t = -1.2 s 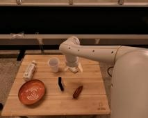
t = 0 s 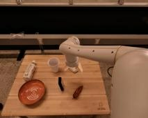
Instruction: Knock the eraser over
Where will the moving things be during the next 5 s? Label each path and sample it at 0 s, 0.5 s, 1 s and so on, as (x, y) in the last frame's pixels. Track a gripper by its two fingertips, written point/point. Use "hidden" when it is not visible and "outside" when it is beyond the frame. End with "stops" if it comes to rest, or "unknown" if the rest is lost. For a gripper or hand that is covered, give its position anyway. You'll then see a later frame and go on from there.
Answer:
black rectangular eraser: (61, 84) (61, 84) (61, 84) (61, 84) (61, 84) (61, 84) (61, 84) (61, 84) (60, 84) (55, 86) (53, 87)
robot's right gripper: (80, 73)/(64, 71) (80, 73)/(64, 71) (80, 73)/(64, 71) (80, 72)/(64, 71) (81, 75)/(65, 74) (82, 80)/(66, 78) (82, 83)/(66, 81) (80, 84)/(64, 83) (77, 84)/(60, 84) (73, 83)/(56, 84) (72, 83)/(56, 84)

